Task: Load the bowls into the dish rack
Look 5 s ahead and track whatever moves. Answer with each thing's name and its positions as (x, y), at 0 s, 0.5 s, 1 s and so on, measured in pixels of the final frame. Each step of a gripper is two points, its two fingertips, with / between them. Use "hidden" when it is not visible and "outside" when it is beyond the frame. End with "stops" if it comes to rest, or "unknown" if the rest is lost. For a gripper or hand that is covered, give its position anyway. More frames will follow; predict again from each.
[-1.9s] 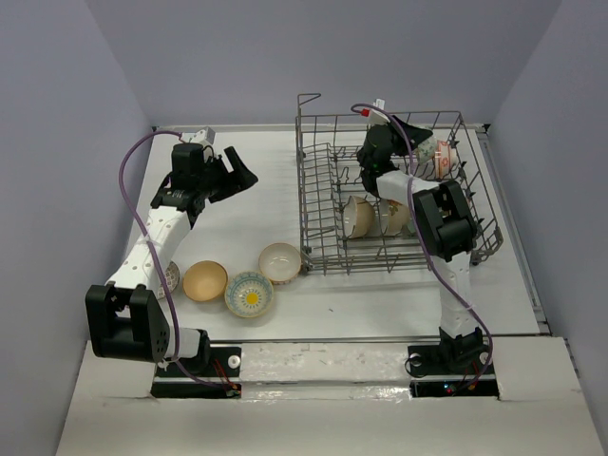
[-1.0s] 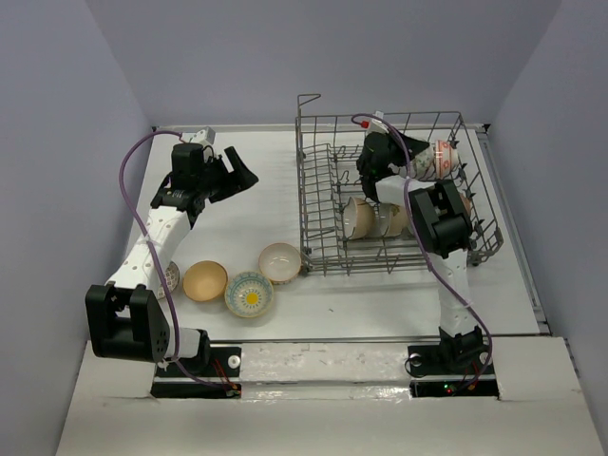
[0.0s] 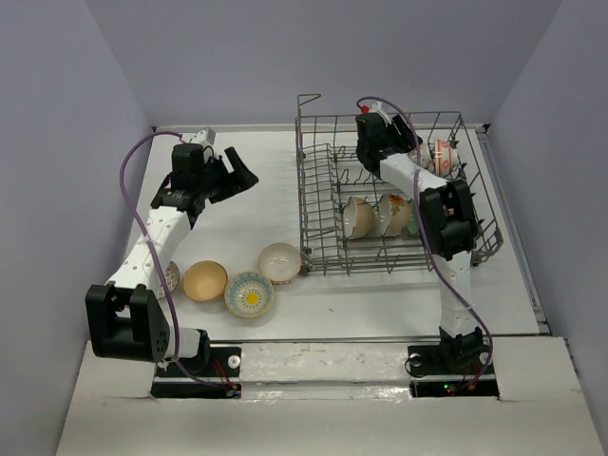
robot's right gripper: (410, 145)/(422, 139) (416, 146)/(426, 143) (420, 147)/(430, 145) (416, 148)/(432, 145) (412, 145)/(429, 143) (410, 140)/(420, 139) (413, 140)/(417, 139) (422, 139)/(425, 139) (426, 139)/(431, 139) (425, 139)/(439, 140) (424, 121)/(443, 122)

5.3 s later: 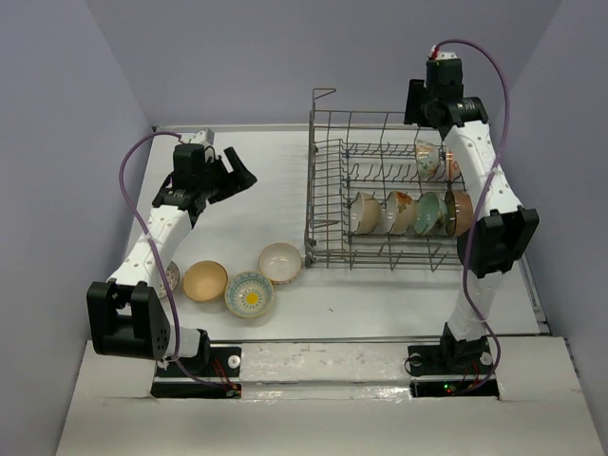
white bowl with dark stripes: (280, 263) (280, 263) (280, 263) (280, 263) (280, 263) (280, 263) (281, 260) (278, 251) (260, 221) (249, 199) (250, 187)
robot's left gripper: (233, 188)/(255, 178) (226, 212)/(249, 203) (239, 236)/(261, 230) (243, 244)/(262, 240) (253, 250)/(271, 247) (259, 262)/(274, 260) (265, 261)/(269, 261) (262, 254)/(262, 254) (237, 228)/(237, 228) (229, 203)/(229, 203) (231, 192)/(231, 192)
robot's right gripper: (412, 116)/(433, 117) (375, 156)/(397, 156) (371, 158)/(392, 158) (367, 161)/(388, 160) (365, 162)/(386, 162) (364, 163)/(385, 162) (363, 166)/(385, 165) (360, 168)/(382, 167) (356, 170)/(378, 170) (318, 178)/(339, 173) (279, 183)/(300, 175)

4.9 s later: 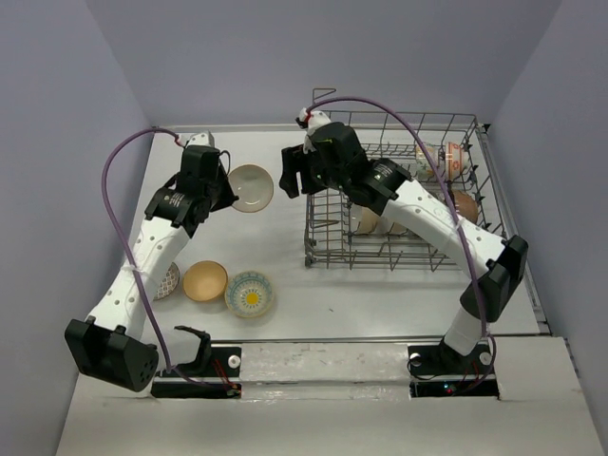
white bowl with dark stripes: (250, 188) (250, 184) (251, 183) (252, 180) hidden hidden hidden (407, 133) (403, 137) (400, 142) (398, 145)
robot's left gripper: (230, 194)/(230, 194) (230, 189)/(230, 189) (232, 188)/(232, 188) (234, 185)/(234, 185) (236, 163)/(253, 159) (241, 151)/(263, 146) (244, 177)/(266, 173) (239, 188)/(259, 183) stops
robot's right gripper: (282, 181)/(304, 173) (265, 176)/(287, 168) (267, 179)/(279, 174) (268, 173)/(271, 172) (280, 158)/(283, 157) (378, 101)/(381, 100) (421, 99)/(423, 98) (419, 112)/(421, 111) (412, 120)/(413, 119) (409, 122)/(411, 121) (409, 127)/(410, 126)

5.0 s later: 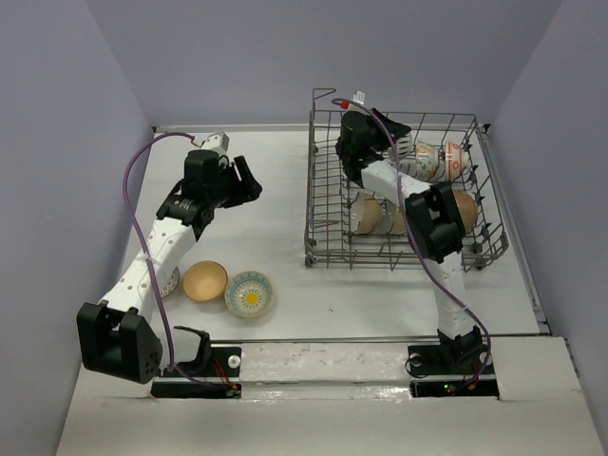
white bowl with dark stripes: (398, 145) (400, 145) (401, 146) (402, 146) (403, 148) (398, 150) (397, 152) (394, 155) stops
robot's right gripper: (409, 127)/(410, 126) (410, 128)/(411, 127) (410, 128)/(411, 127) (413, 128)/(414, 127) (413, 129)/(415, 128) (407, 133)/(408, 132) (405, 136)/(406, 135) (402, 141)/(403, 140) (395, 146)/(400, 141) (386, 149)/(394, 141) (390, 144)/(402, 137)

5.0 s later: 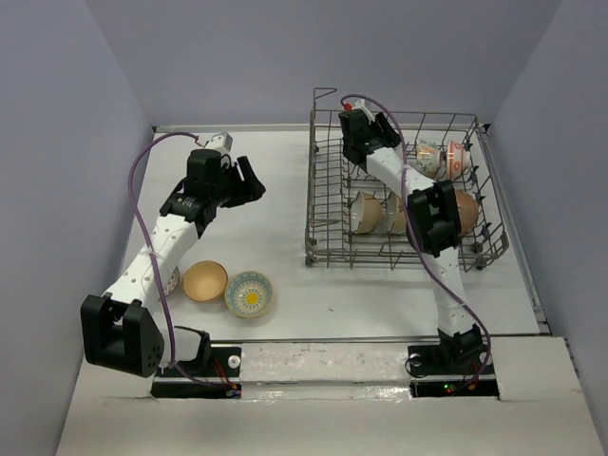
robot's left gripper: (244, 192)/(264, 188) (244, 192)/(264, 188) (244, 193)/(264, 188) (244, 193)/(264, 188) (244, 193)/(264, 188) (243, 195)/(263, 190) (234, 207)/(254, 201) (205, 196)/(225, 186) (197, 190)/(216, 179) stops
robot's right gripper: (390, 144)/(402, 137) (390, 145)/(404, 139) (389, 145)/(404, 140) (387, 145)/(405, 140) (386, 131)/(410, 126) (386, 114)/(415, 110) (378, 93)/(408, 94) (269, 219)/(291, 205) (263, 273)/(282, 259) (261, 286)/(280, 273) (265, 293)/(277, 285)

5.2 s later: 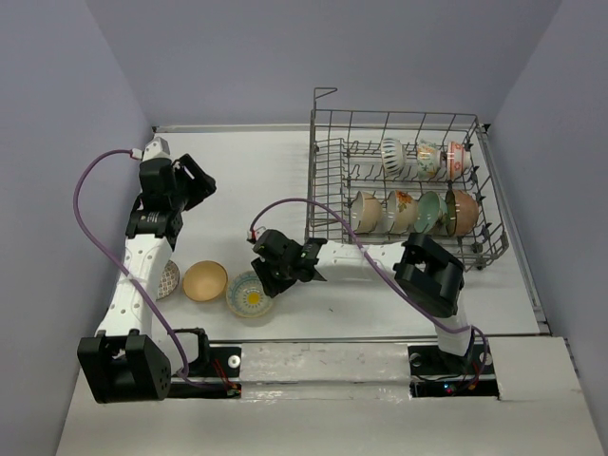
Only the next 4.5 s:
blue and yellow patterned bowl: (251, 294) (256, 294) (283, 172) (372, 95) (381, 102) (372, 115) (365, 125) (366, 129) stops
robot's right gripper: (266, 292)/(273, 287) (268, 288)/(268, 288) (288, 169)/(288, 169) (408, 80)/(408, 80) (389, 98)/(389, 98) (399, 111)/(399, 111) (379, 119)/(379, 119) (375, 120)/(375, 120) stops

